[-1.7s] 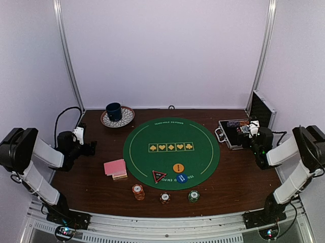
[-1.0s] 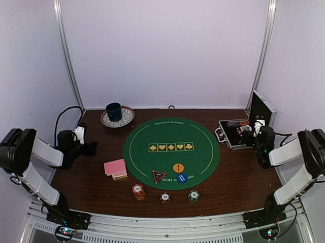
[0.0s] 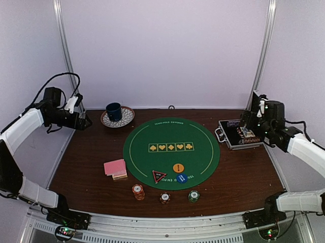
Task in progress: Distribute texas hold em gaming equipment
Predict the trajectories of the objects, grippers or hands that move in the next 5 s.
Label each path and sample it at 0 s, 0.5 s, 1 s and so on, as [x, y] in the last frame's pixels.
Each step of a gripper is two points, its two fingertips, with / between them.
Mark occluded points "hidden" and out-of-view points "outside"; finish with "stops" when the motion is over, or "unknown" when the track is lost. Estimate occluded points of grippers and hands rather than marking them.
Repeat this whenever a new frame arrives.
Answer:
red and black triangular all-in marker: [158, 176] [158, 176] [158, 176] [158, 176] [158, 176] [158, 176] [158, 176] [158, 174] [156, 170] [154, 165] [154, 165]
robot's left gripper: [78, 121]/[92, 124] [77, 125]/[90, 128] [77, 128]/[90, 131] [78, 127]/[90, 130] [78, 126]/[91, 128] [79, 125]/[91, 128] [78, 124]/[90, 128] stops
robot's right gripper: [240, 115]/[258, 120] [189, 147]/[206, 140] [168, 172]/[177, 165] [157, 182]/[164, 176] [158, 182]/[163, 177] [161, 181]/[167, 175] [163, 185]/[165, 183] [155, 181]/[157, 179] [145, 171]/[148, 169] [152, 169]/[159, 164] [159, 172]/[166, 166]

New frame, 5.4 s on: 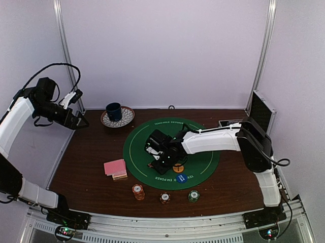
red and black triangular all-in marker: [153, 165] [143, 158] [133, 150] [131, 148] stops
robot's right gripper: [158, 170]/[162, 167] [151, 162]/[152, 161] [141, 154]/[141, 154] [137, 153]/[139, 151] [154, 149]/[166, 142] [171, 174]/[183, 168] [175, 172]/[185, 168] [177, 167]/[184, 165] [174, 148]/[180, 146] [170, 134]/[174, 133] [167, 133]/[175, 131]

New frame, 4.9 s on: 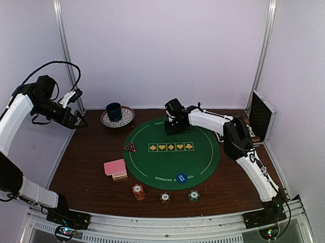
blue small blind button: [182, 178] [182, 178] [182, 178] hidden hidden hidden [196, 174] hidden hidden hidden hidden
robot's right gripper: [169, 131]/[174, 130] [170, 144]/[180, 140] [171, 175]/[180, 169] [176, 179]/[185, 172] [188, 178]/[196, 173] [191, 177]/[202, 170] [187, 190]/[202, 178] [186, 197]/[198, 187] [188, 199]/[197, 191] stops

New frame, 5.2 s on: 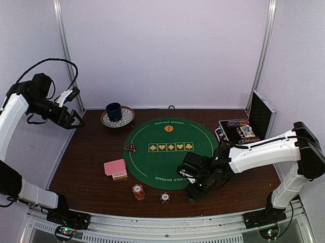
green poker chips: [194, 195] hidden [184, 135] [181, 133] [179, 132] hidden hidden [179, 132] stops
robot's right gripper: [190, 197]/[196, 192] [184, 166]/[191, 162] [180, 135]/[187, 133] [176, 129]/[182, 127] [176, 129]/[183, 128] [172, 131]/[184, 128] [174, 128]/[188, 123] [184, 189]/[198, 180] [183, 200]/[195, 191] [186, 200]/[197, 192] [188, 199]/[195, 193]

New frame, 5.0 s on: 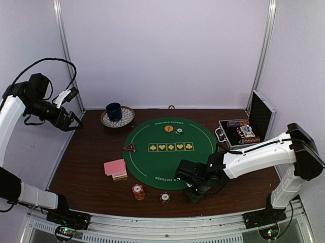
robot's right gripper: [188, 199]/[195, 193] [187, 195]/[194, 189] [154, 174]/[162, 169] [136, 161]/[143, 157] [131, 160]/[138, 157] [129, 161]/[140, 155] [141, 137]/[161, 128] [174, 157]/[195, 150] [179, 190]/[198, 180] [179, 198]/[197, 187] [184, 200]/[200, 191]

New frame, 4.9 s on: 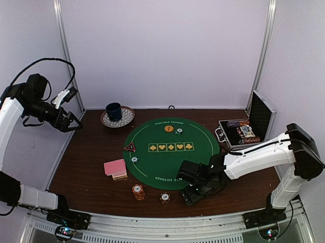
robot's right gripper: [185, 200]/[201, 191] [187, 199]/[199, 193] [189, 199]/[197, 194] [187, 192]/[195, 187] [199, 169]/[207, 166] [198, 171]/[206, 168] [198, 171]/[206, 168] [200, 169]/[208, 167] [198, 169]/[211, 166] [194, 170]/[208, 164] [157, 190]/[172, 176]

